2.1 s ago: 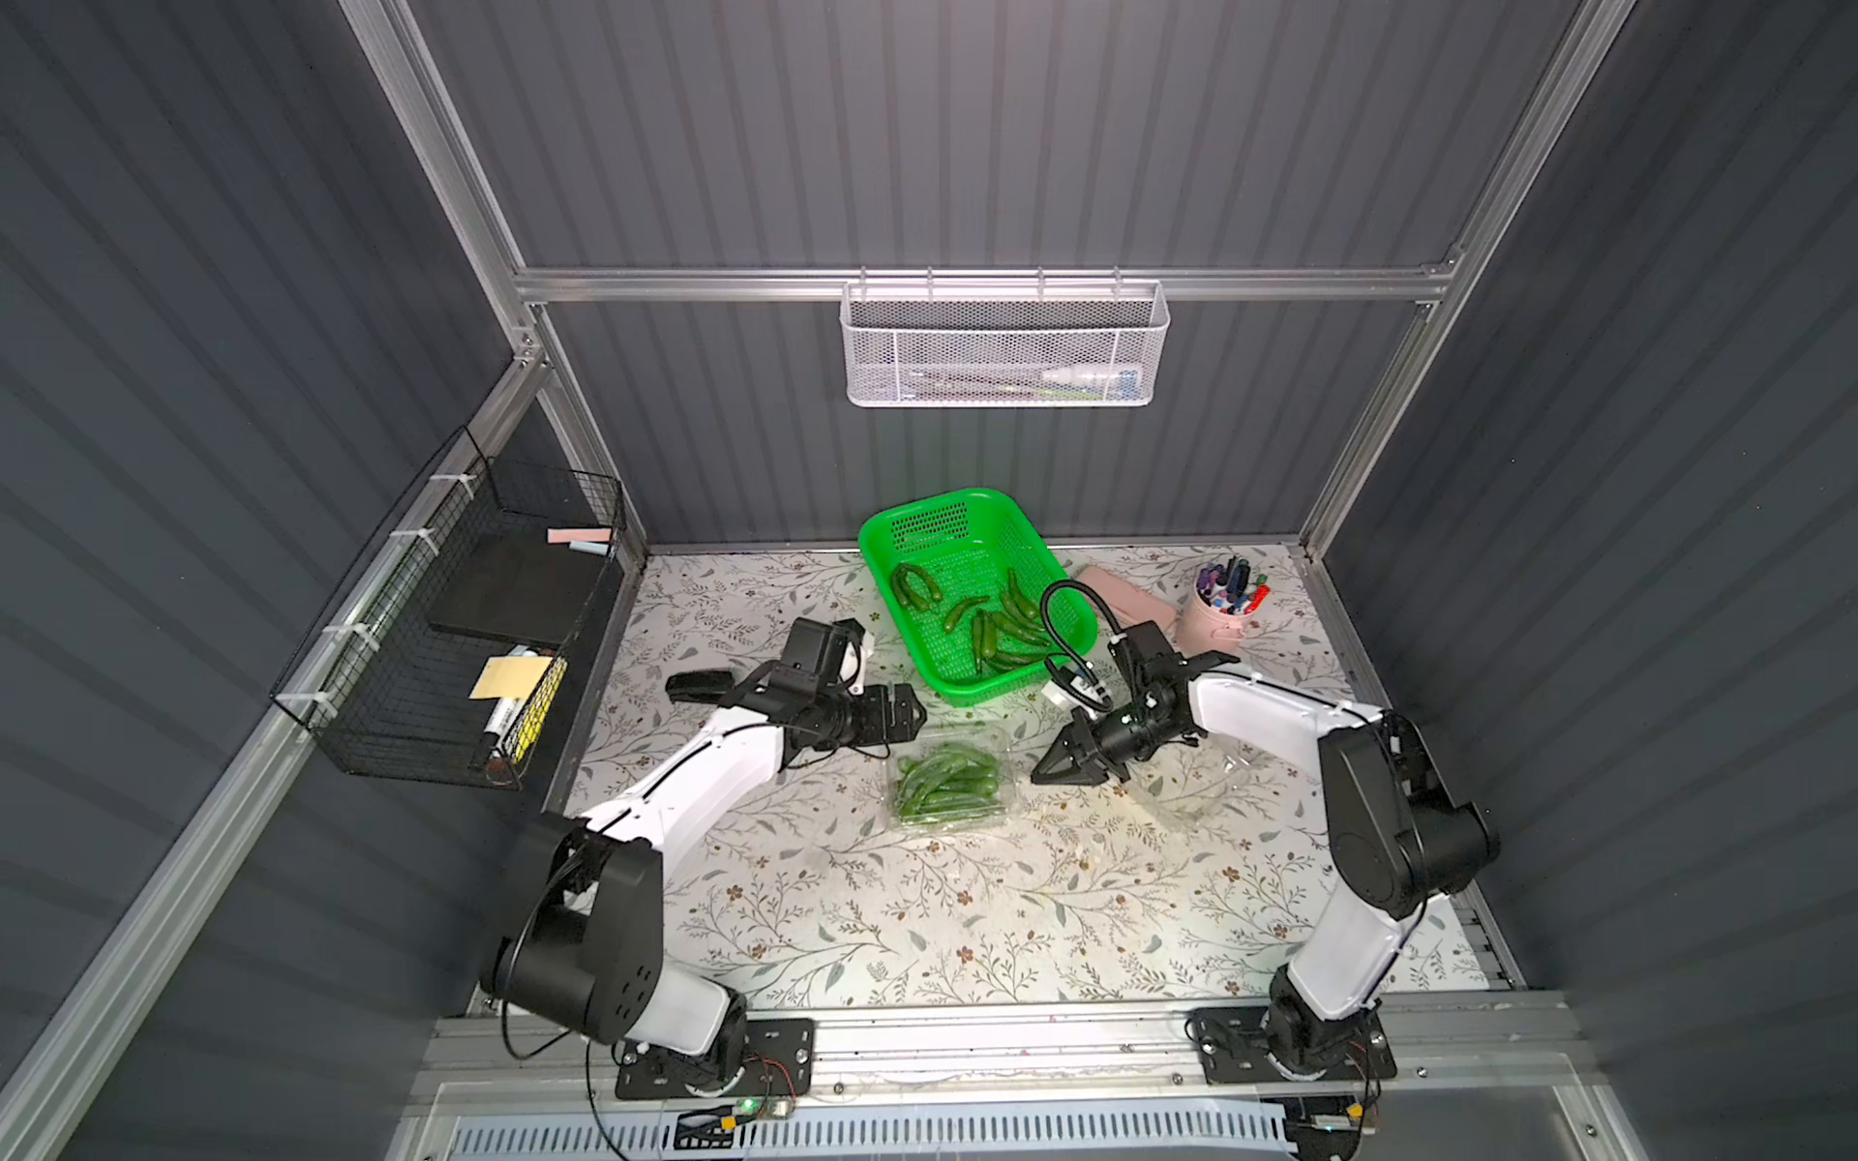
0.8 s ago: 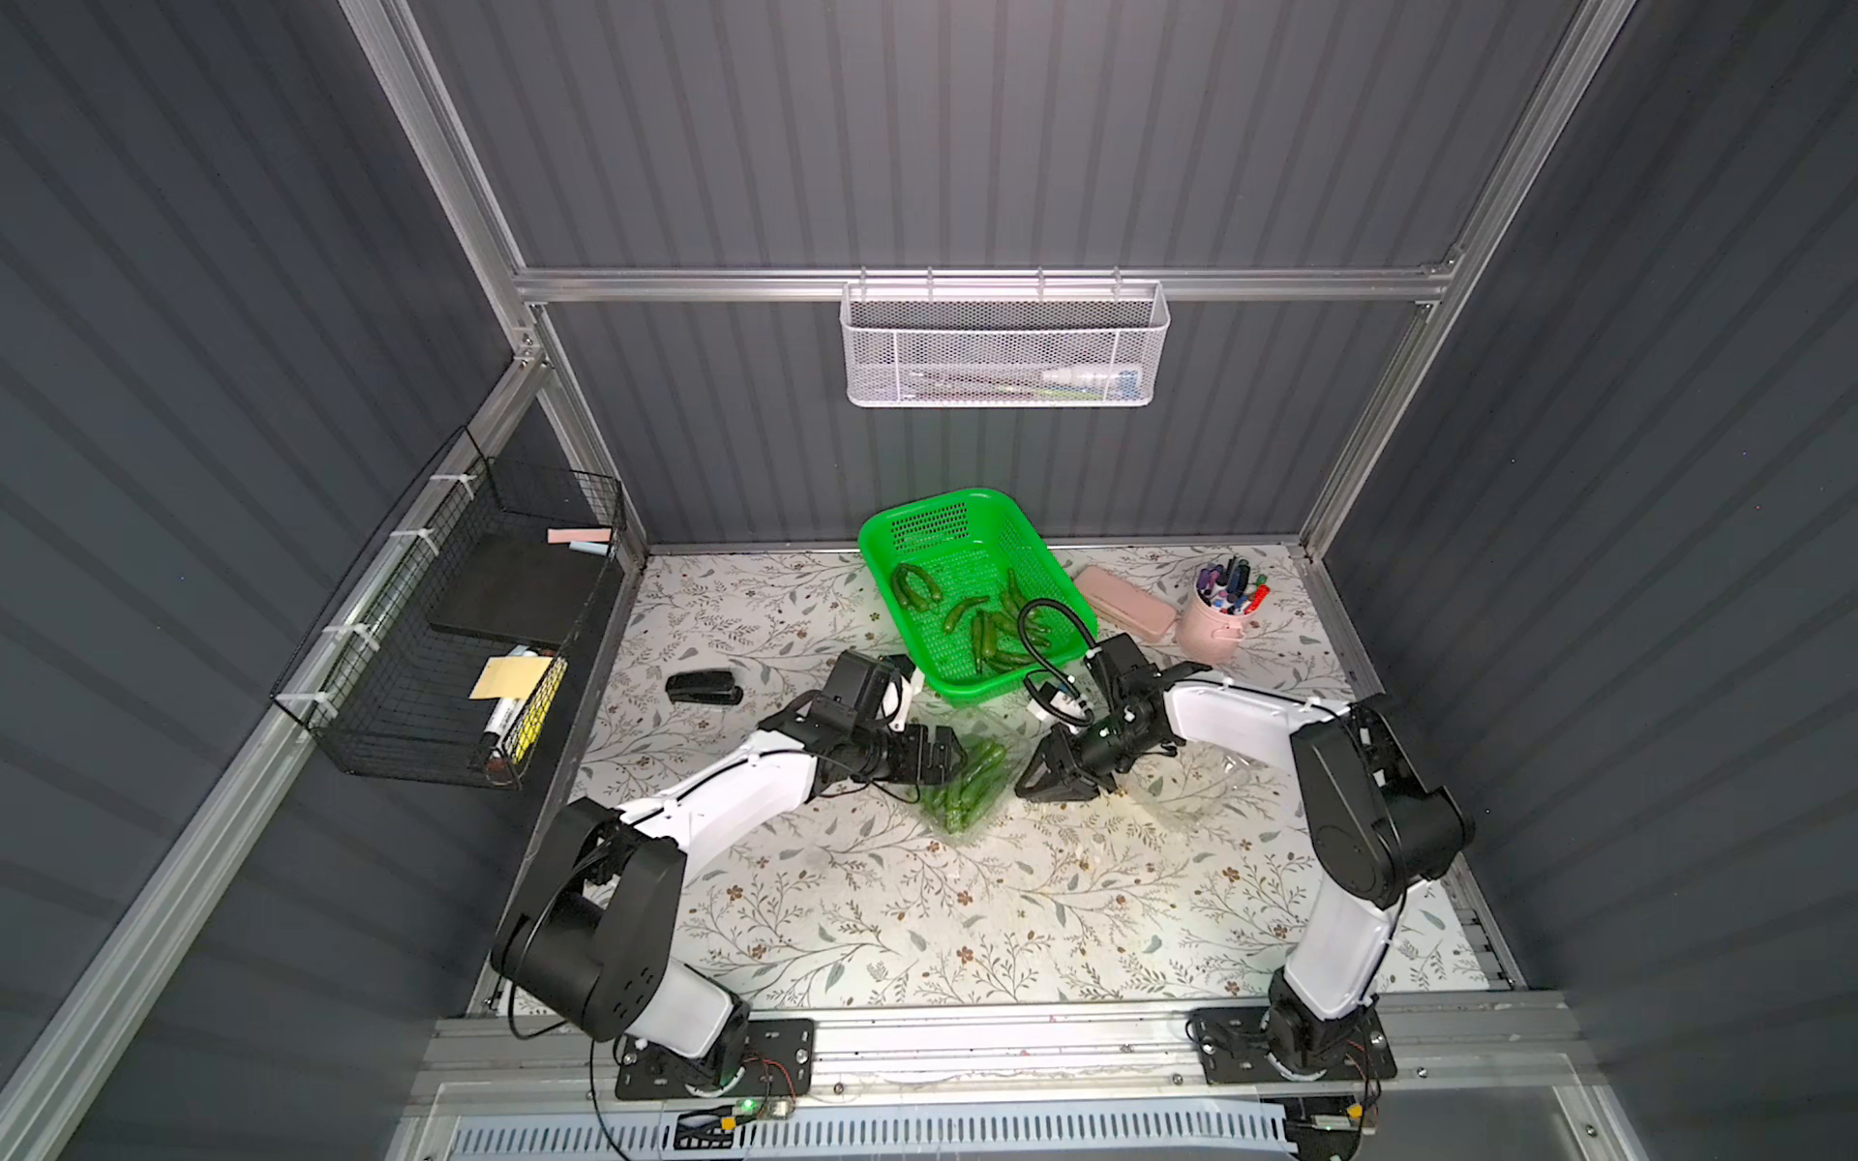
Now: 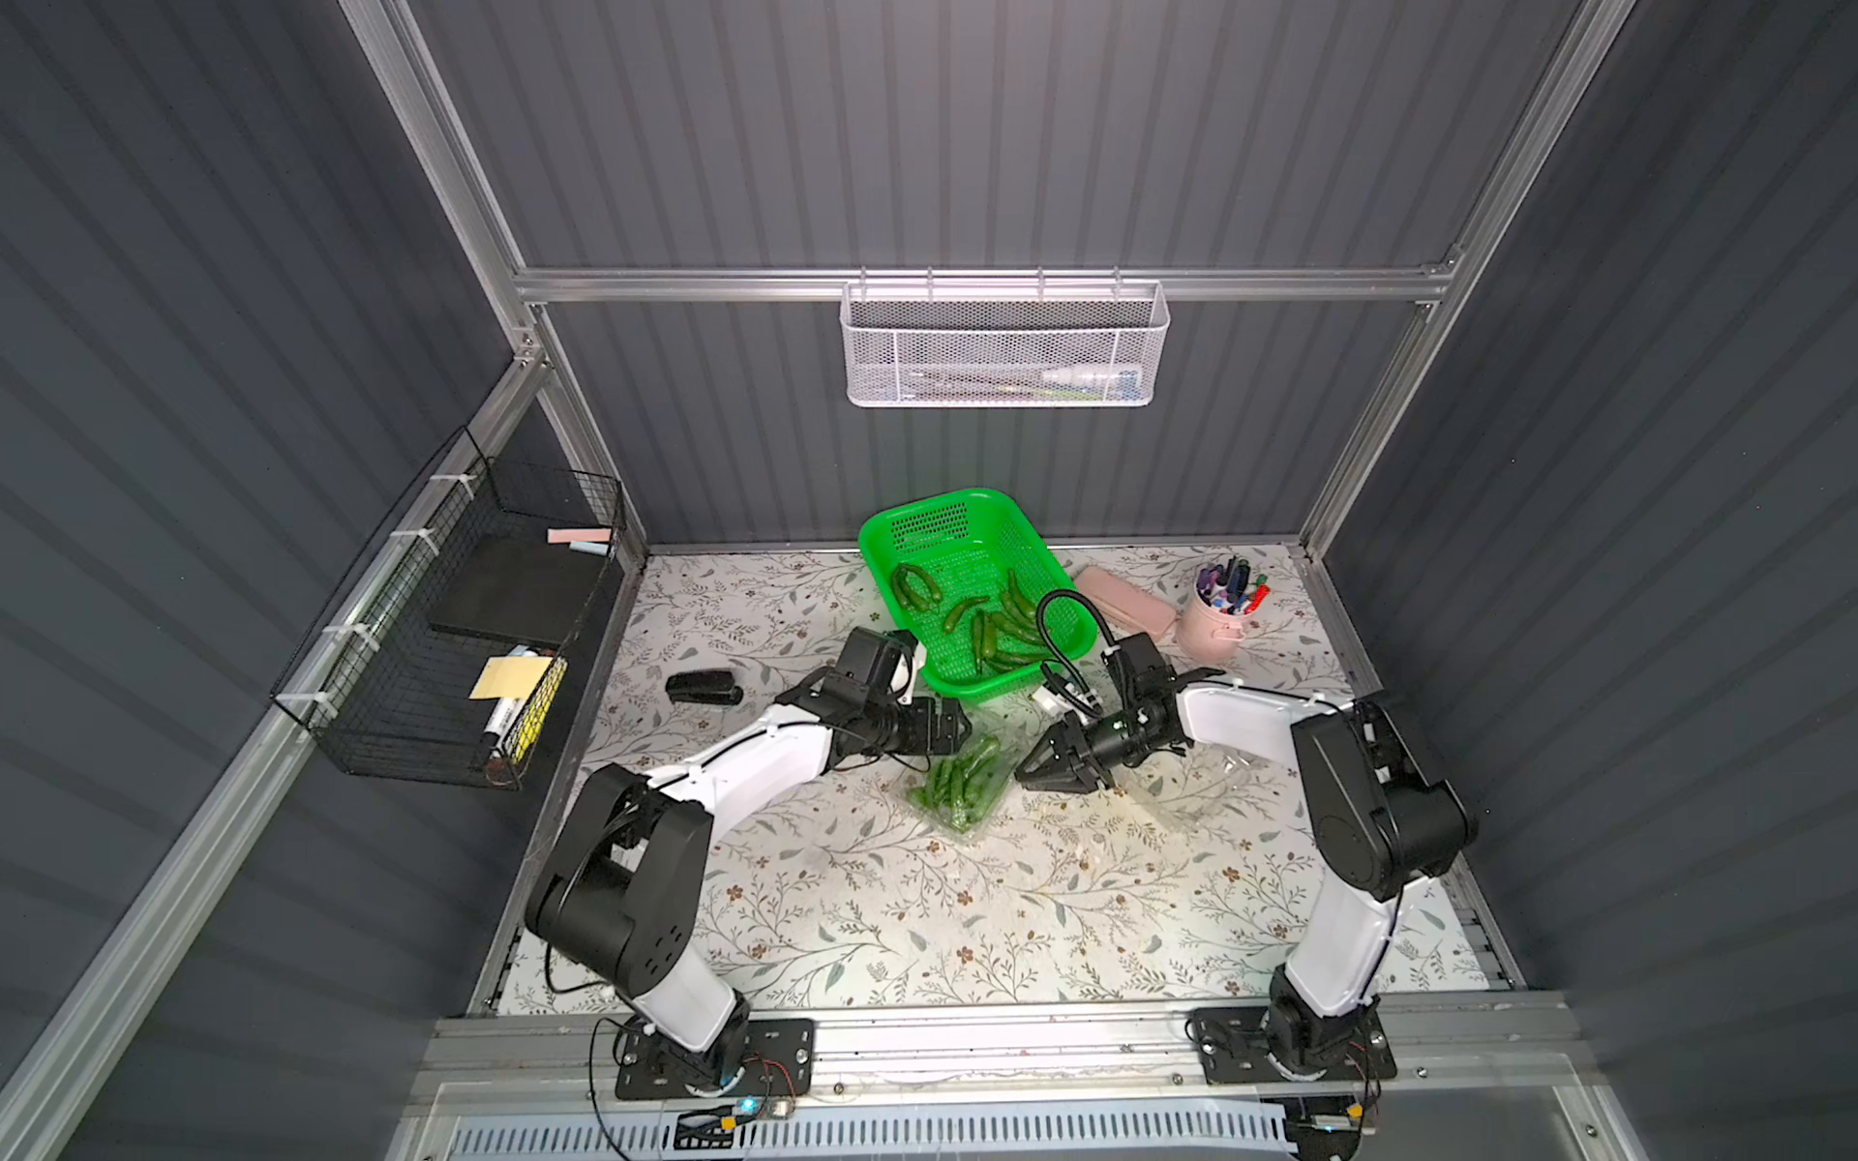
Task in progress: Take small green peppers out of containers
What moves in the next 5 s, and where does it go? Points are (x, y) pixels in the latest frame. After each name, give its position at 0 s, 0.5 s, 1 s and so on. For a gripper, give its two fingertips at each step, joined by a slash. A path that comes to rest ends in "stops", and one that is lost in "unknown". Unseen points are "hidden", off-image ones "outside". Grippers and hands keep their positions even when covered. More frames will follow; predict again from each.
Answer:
clear plastic clamshell container: (964, 781) (964, 781) (964, 781) (964, 781) (964, 781) (964, 781) (963, 777) (962, 774) (973, 767) (1002, 758) (1028, 758)
small green pepper: (967, 769) (967, 769) (967, 769) (967, 769) (967, 775) (967, 775) (965, 772) (962, 768) (975, 760) (1002, 749) hidden
small green pepper: (970, 781) (970, 781) (970, 781) (970, 781) (970, 784) (970, 784) (969, 780) (967, 777) (979, 770) (1004, 760) hidden
small green pepper: (958, 781) (958, 781) (958, 781) (958, 781) (958, 781) (958, 781) (957, 779) (956, 776) (969, 770) (996, 760) hidden
small green pepper: (967, 789) (967, 789) (967, 789) (967, 789) (967, 789) (967, 789) (966, 786) (965, 783) (977, 776) (1002, 766) hidden
small green pepper: (955, 789) (955, 789) (955, 789) (955, 789) (955, 789) (955, 789) (954, 786) (953, 783) (966, 777) (993, 769) hidden
small green pepper: (981, 795) (981, 795) (981, 795) (981, 795) (984, 795) (984, 795) (983, 792) (982, 789) (992, 782) (1013, 772) hidden
robot's left gripper: (913, 733)/(972, 731) (915, 739)/(973, 736) (922, 746)/(980, 744) (929, 747)/(986, 745) (936, 751)/(993, 750) (939, 752)/(996, 752) (943, 745)/(1001, 747) (936, 742)/(995, 746) (901, 725)/(966, 733) (963, 722)/(1031, 747) (1019, 731)/(1059, 758)
robot's right gripper: (1017, 777)/(1026, 785) (1014, 776)/(1022, 785) (1012, 771)/(1020, 780) (1012, 771)/(1020, 779) (1009, 764)/(1016, 773) (1001, 764)/(1009, 773) (994, 765)/(1000, 772) (1001, 765)/(1001, 765) (1017, 748)/(1017, 748) (1038, 740)/(1038, 740) (1038, 739)/(1038, 739)

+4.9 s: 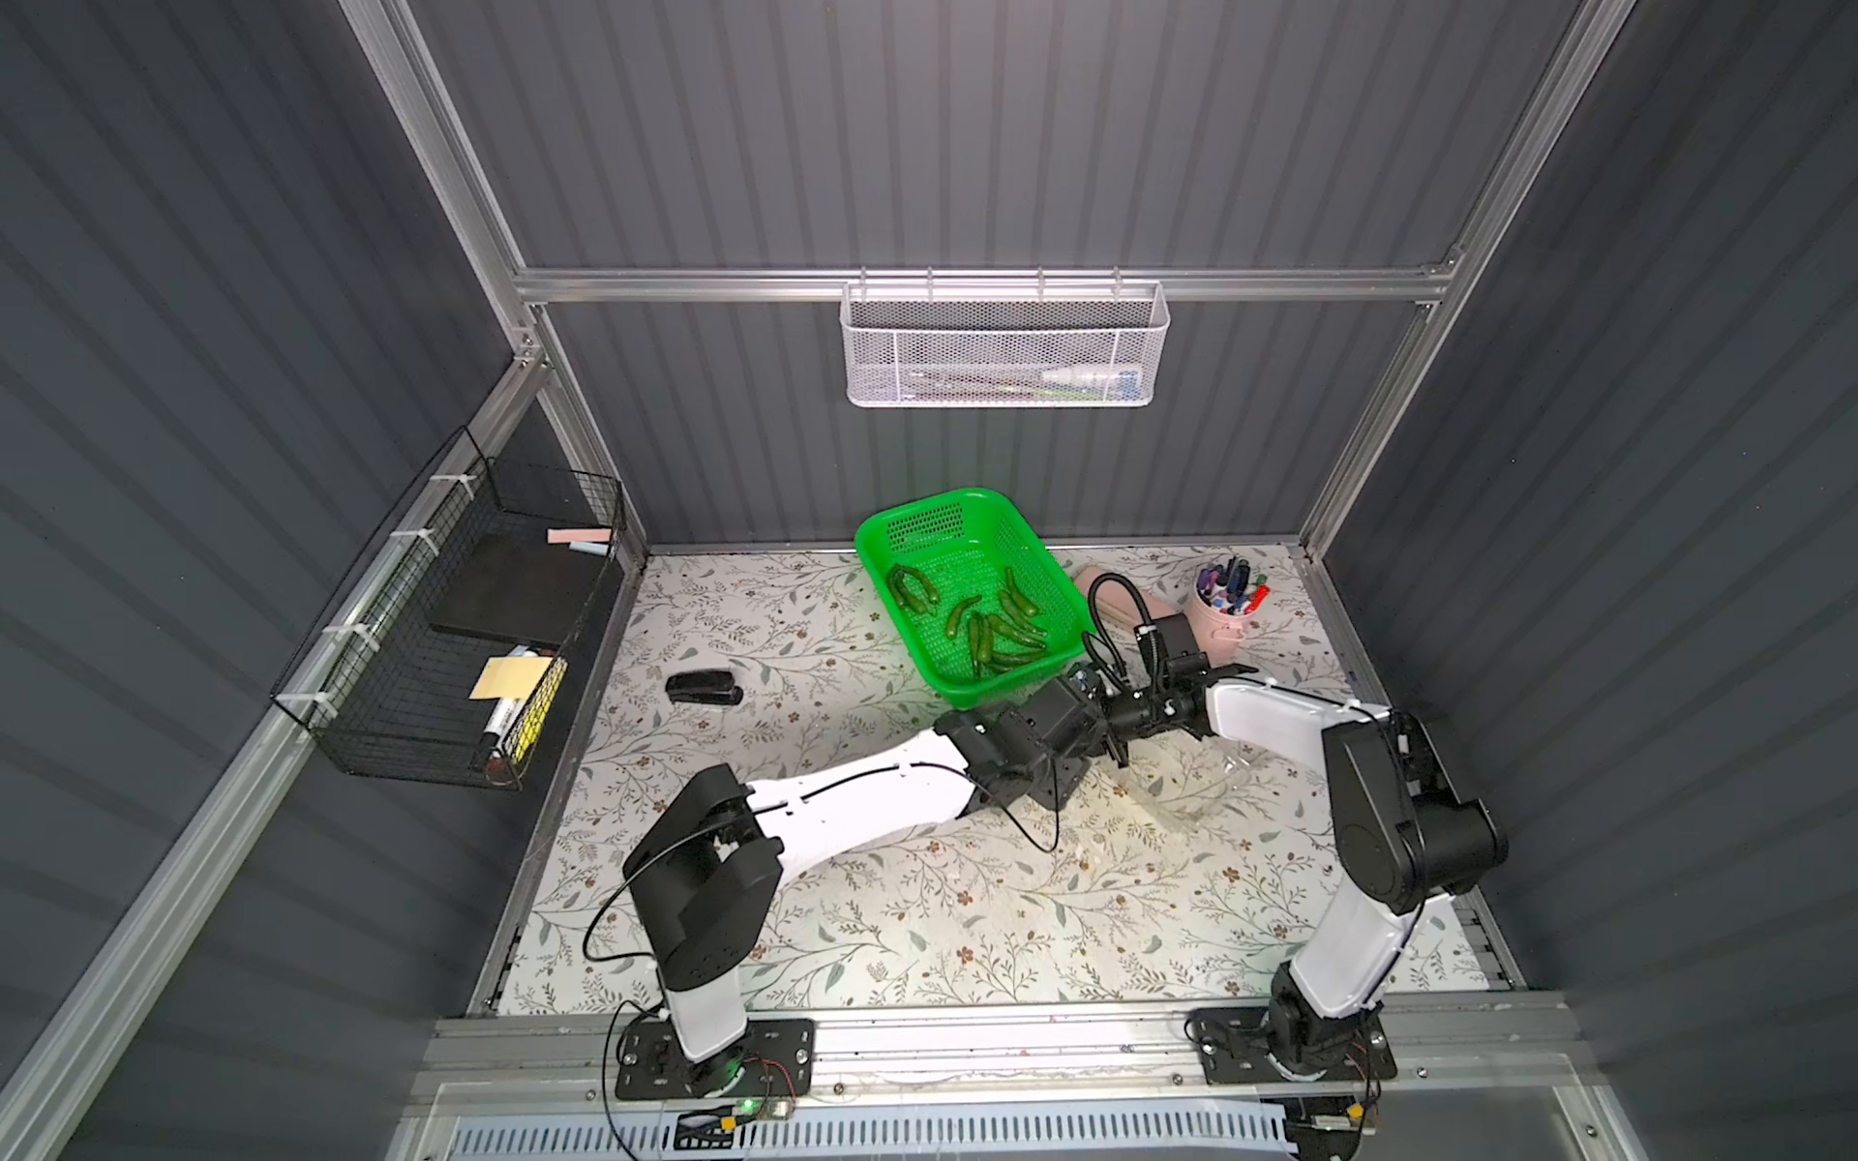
small green pepper: hidden hidden hidden hidden hidden hidden hidden hidden (1039, 775) (1018, 787) (1006, 792)
small green pepper: hidden hidden hidden hidden hidden hidden hidden hidden (1045, 784) (1024, 796) (1012, 801)
robot's left gripper: (1023, 734)/(1068, 765) (1015, 738)/(1051, 762) (1024, 745)/(1046, 758) (1042, 752)/(1047, 755) (1052, 749)/(1054, 750) (1057, 754)/(1058, 755) (1057, 757)/(1058, 757) (1058, 759)/(1059, 759) (1027, 712)/(1028, 712) (1013, 742)/(1014, 742) (1001, 737)/(1002, 738)
robot's right gripper: (1038, 739)/(1038, 739) (1038, 738)/(1038, 739) (1040, 743)/(1040, 743) (1046, 744)/(1046, 744) (1059, 719)/(1071, 734) (1066, 743)/(1079, 756) (1076, 767)/(1091, 778) (1066, 773)/(1075, 781) (1073, 785)/(1083, 793) (1079, 765)/(1097, 775) (1034, 765)/(1051, 773)

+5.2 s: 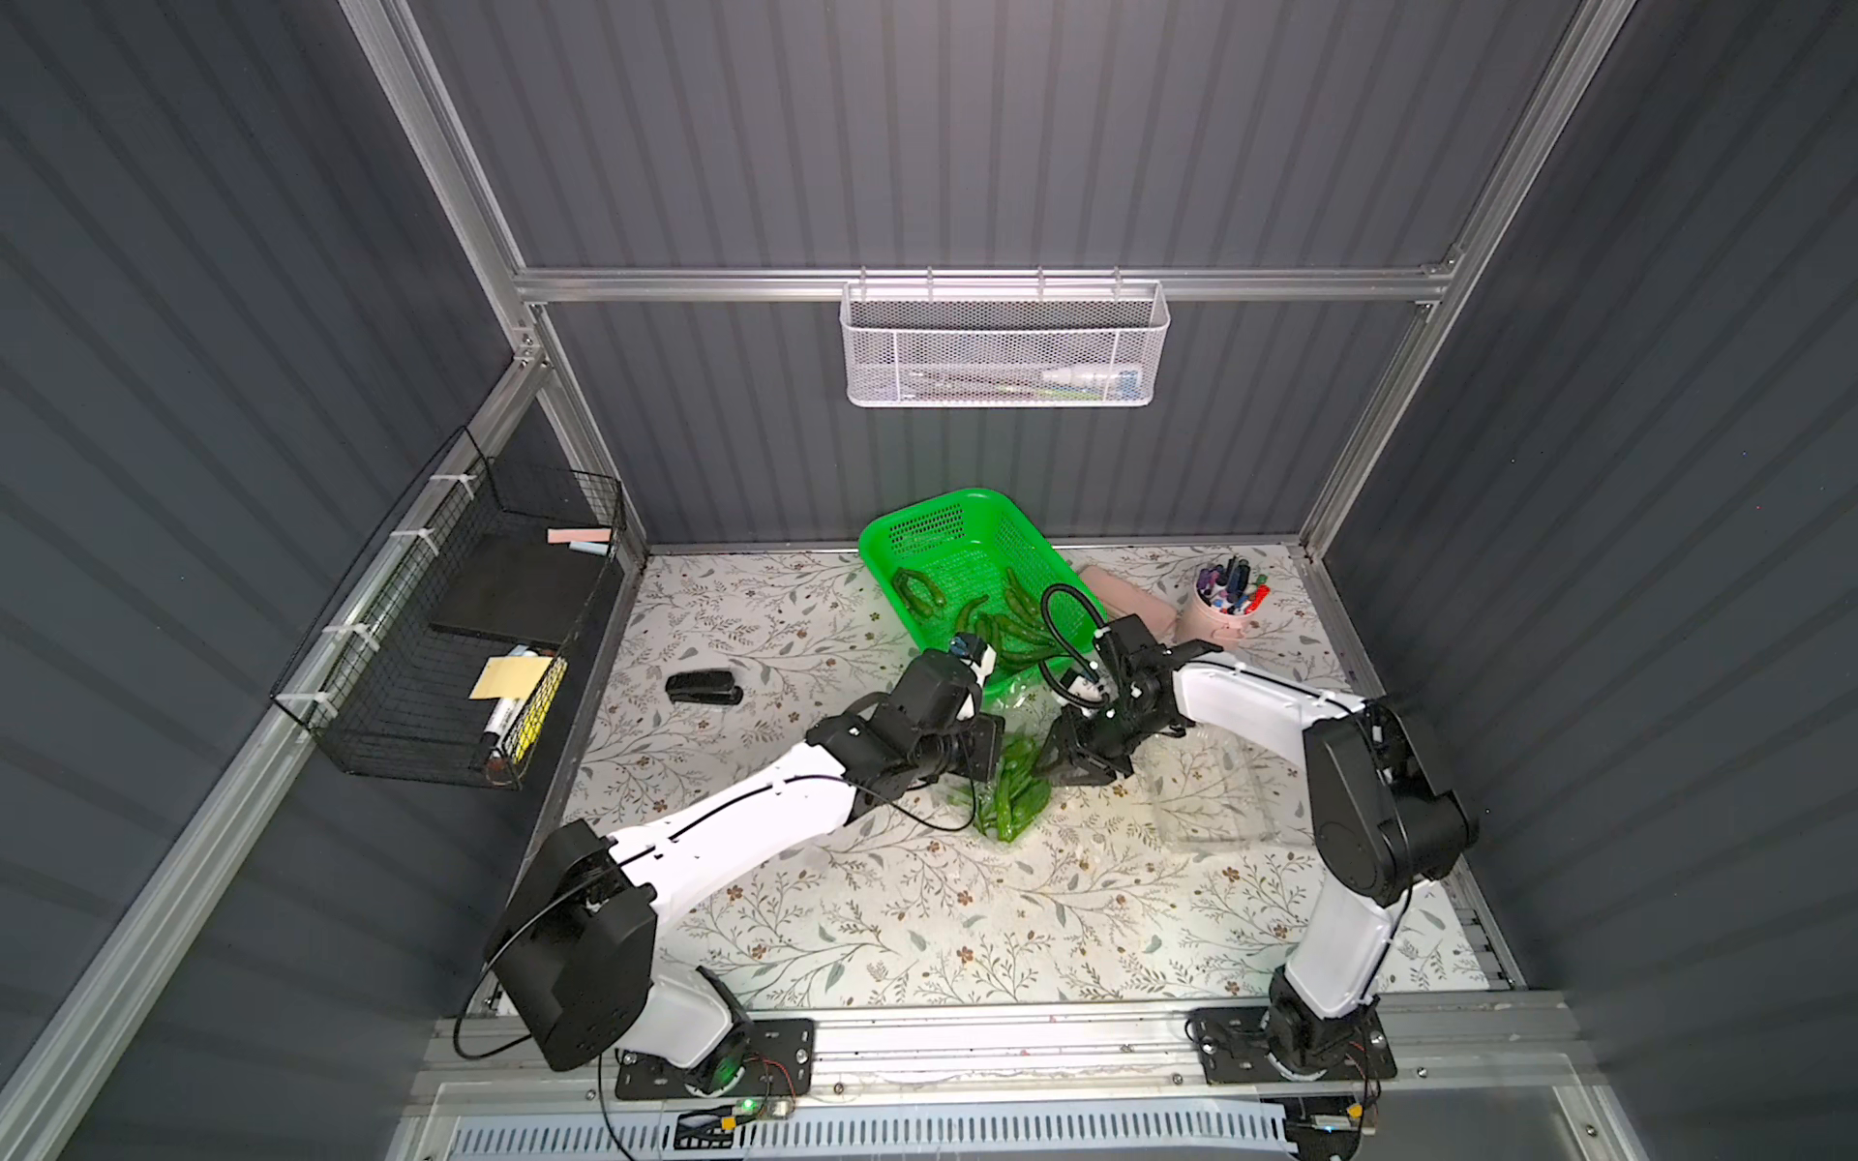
small green pepper: (1016, 775) (1013, 775) (1020, 744) (1000, 699) (974, 651) (952, 612) stops
small green pepper: (1019, 792) (1013, 795) (1006, 793) (1004, 792) (1003, 792) (1004, 795) (1013, 805) (1014, 804) (1017, 789) (1007, 733) (993, 668)
small green pepper: (1007, 789) (1002, 792) (994, 790) (991, 789) (989, 789) (988, 789) (990, 791) (992, 798) (1001, 798) (1023, 788) (1043, 777)
small green pepper: (1013, 798) (1007, 801) (1000, 799) (997, 798) (995, 798) (994, 798) (999, 797) (1000, 804) (1007, 802) (1032, 789) (1054, 778)
small green pepper: (1002, 801) (993, 804) (986, 799) (982, 798) (980, 798) (979, 798) (981, 800) (983, 807) (992, 807) (1018, 798) (1039, 788)
small green pepper: (990, 801) (981, 801) (972, 799) (969, 797) (968, 796) (966, 796) (964, 800) (969, 807) (980, 807) (1006, 801) (1027, 794)
small green pepper: (1031, 804) (1025, 807) (1020, 807) (1017, 807) (1015, 807) (1016, 808) (1025, 814) (1026, 817) (1031, 808) (1057, 794) (1079, 784)
robot's left gripper: (1000, 736)/(1001, 736) (992, 742)/(993, 742) (976, 733)/(976, 733) (975, 731)/(976, 731) (966, 728)/(967, 728) (966, 729)/(967, 729) (954, 735)/(954, 735) stops
robot's right gripper: (1032, 773)/(1050, 781) (1015, 765)/(1030, 771) (1028, 743)/(1036, 746) (1025, 583)/(1032, 587) (1046, 671)/(1068, 678) (1002, 780)/(1025, 782) (1006, 791)/(1027, 792) (1004, 797)/(1019, 797) (1007, 779)/(1009, 779) (1011, 740)/(1013, 741) (999, 576)/(1014, 583)

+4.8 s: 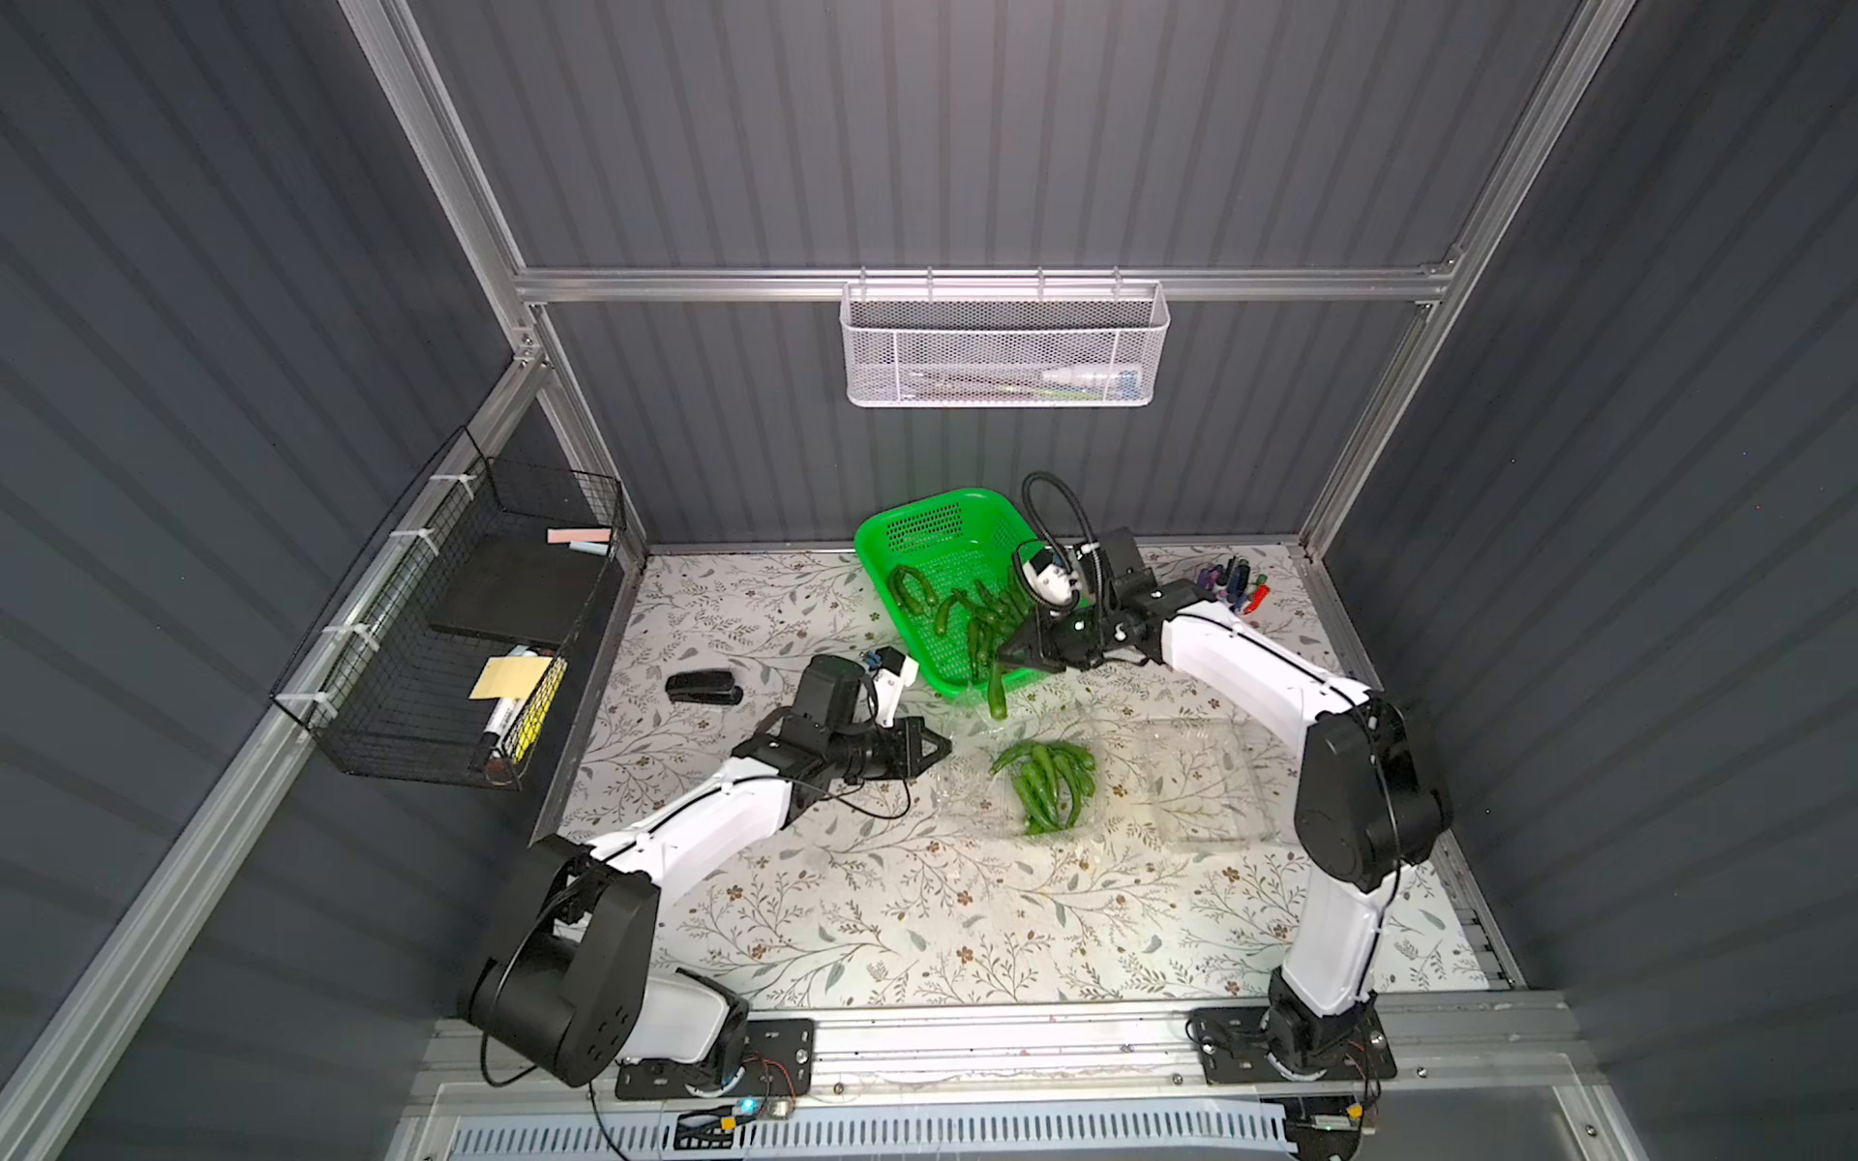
small green pepper: (996, 682) (988, 646) (980, 611) stops
small green pepper: (1042, 778) (1044, 775) (1045, 773) (1048, 774) (1052, 751) (1039, 692) (1002, 637) (987, 615) stops
small green pepper: (1054, 778) (1054, 778) (1054, 778) (1057, 780) (1061, 777) (1063, 772) (1063, 772) (1063, 774) (1061, 779) (1046, 713) (1023, 600)
robot's right gripper: (998, 652)/(1000, 652) (1012, 613)/(1031, 620) (1029, 768)/(1048, 768) (1026, 798)/(1047, 794) (1040, 769)/(1045, 768) (1024, 638)/(1028, 638) (1021, 646)/(1043, 646) (1035, 778)/(1055, 777) (1041, 796)/(1059, 791) (1053, 781)/(1059, 780) (1022, 622)/(1029, 621)

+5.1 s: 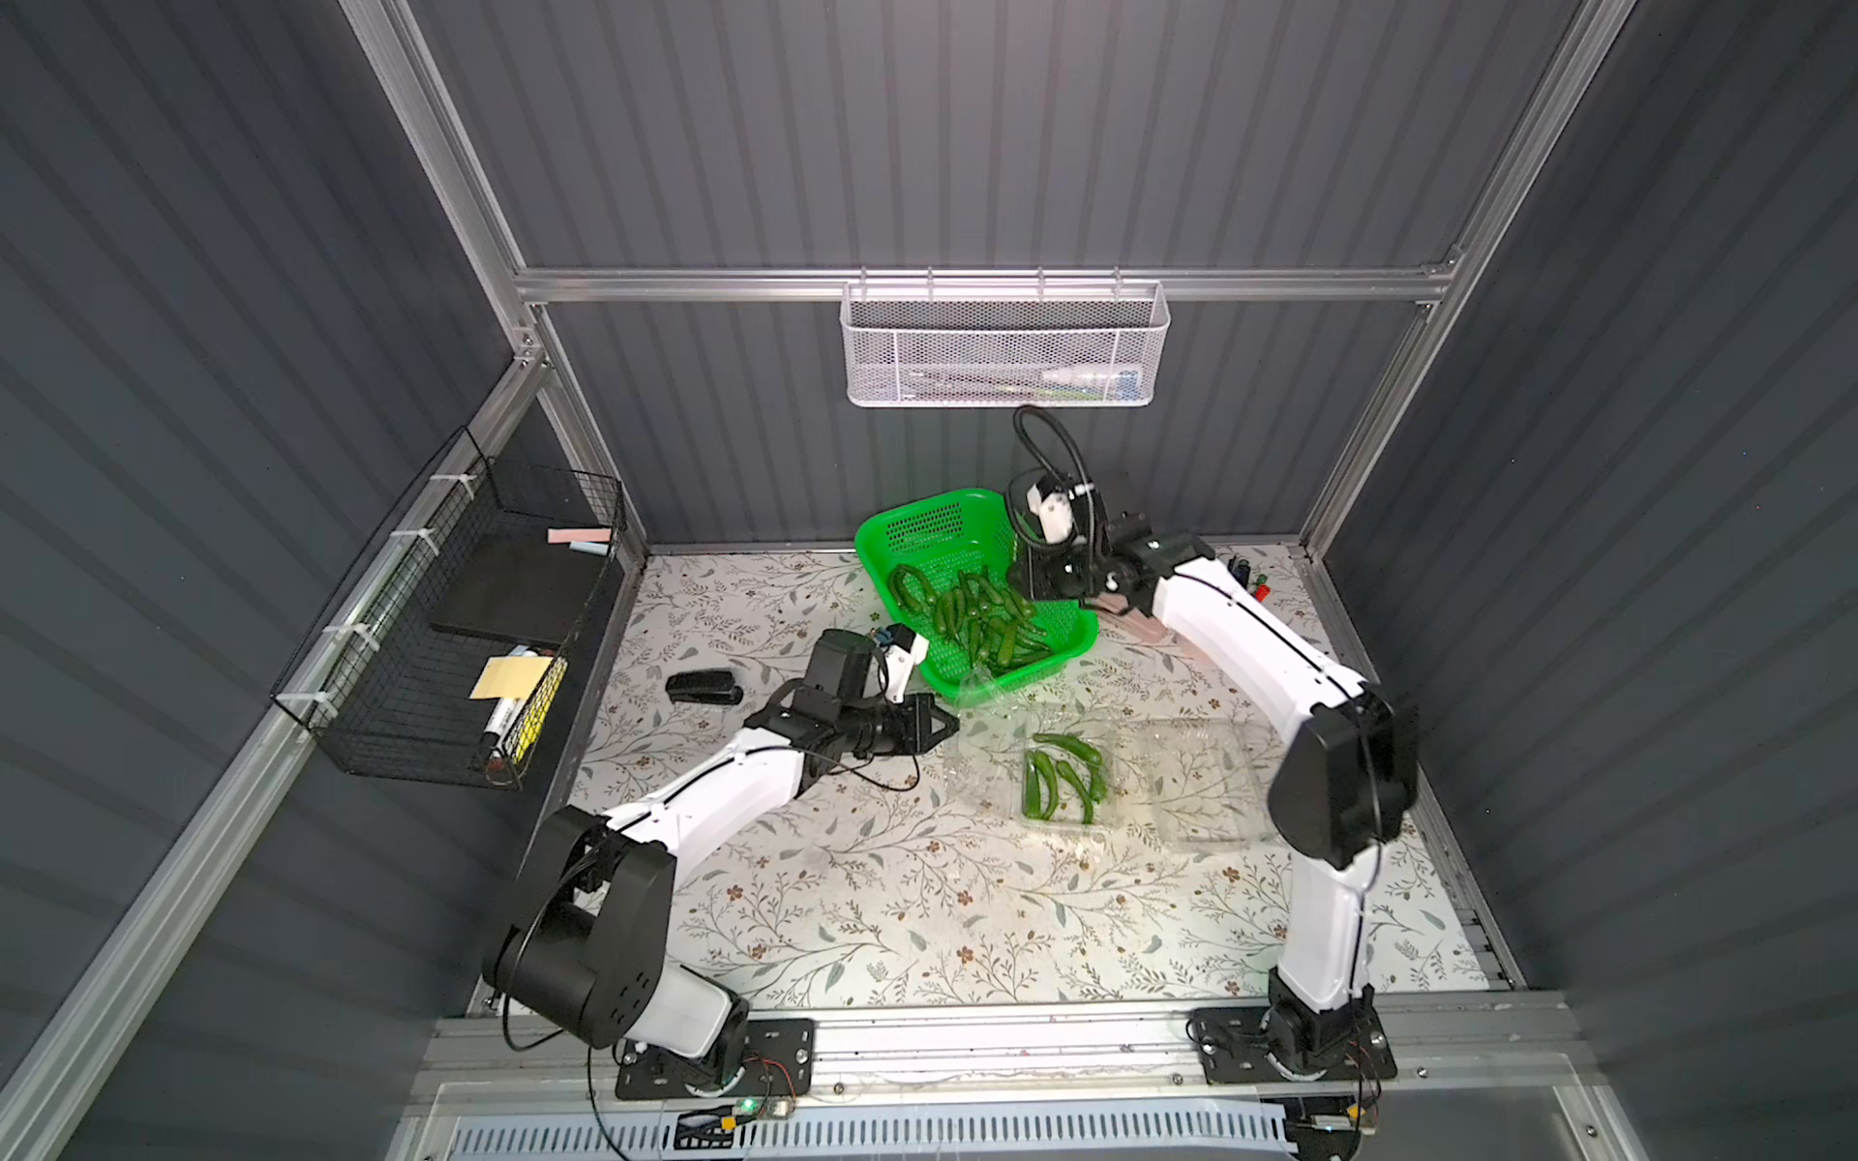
small green pepper: (1019, 578) (949, 557) stops
small green pepper: (1048, 781) (1049, 781) (1051, 784) (1054, 770) (1044, 691) (1000, 597) (984, 580) stops
small green pepper: (1031, 787) (1031, 787) (1034, 787) (1034, 785) (1036, 781) (1036, 781) (1037, 781) (1039, 783) (1030, 706) (1019, 610) (999, 612)
robot's right gripper: (1003, 574)/(1021, 573) (1044, 677)/(1068, 676) (1050, 789)/(1068, 786) (1059, 795)/(1063, 794) (1037, 671)/(1041, 671) (1010, 607)/(1032, 605) (1036, 769)/(1056, 768) (1034, 790)/(1055, 789) (1052, 788)/(1055, 787) (1022, 595)/(1031, 596) (1034, 664)/(1054, 666)

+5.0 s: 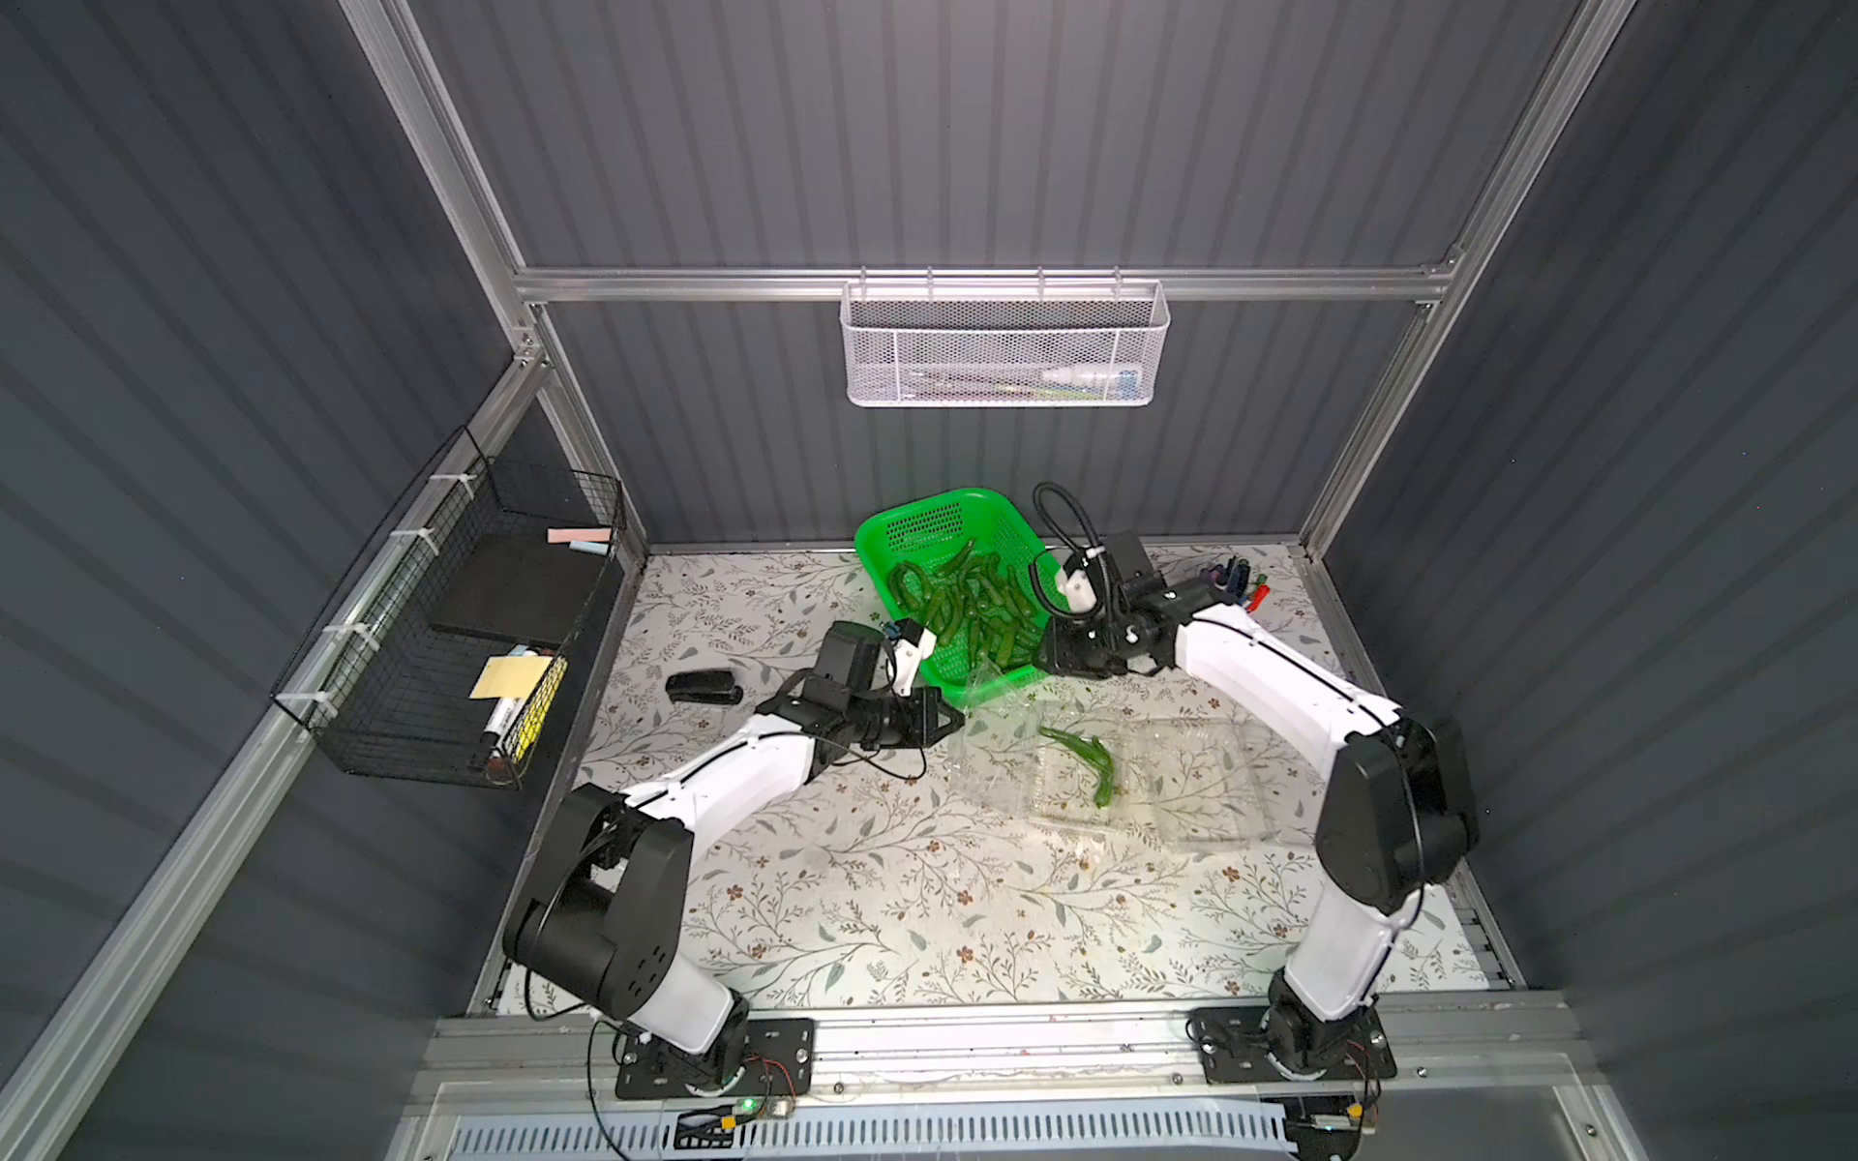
small green pepper: (1068, 743) (1068, 743) (1061, 769) (1060, 789) (1068, 798) (1054, 726) (1002, 595) (985, 593) stops
robot's right gripper: (1034, 663)/(1054, 666) (1074, 751)/(1097, 752) (1075, 783)/(1096, 780) (1066, 780)/(1088, 777) (1049, 796)/(1064, 794) (1050, 731)/(1056, 731) (990, 566)/(1015, 565) (1062, 760)/(1090, 759) (1072, 811)/(1102, 811) (1062, 790)/(1097, 791) (1052, 783)/(1091, 784)

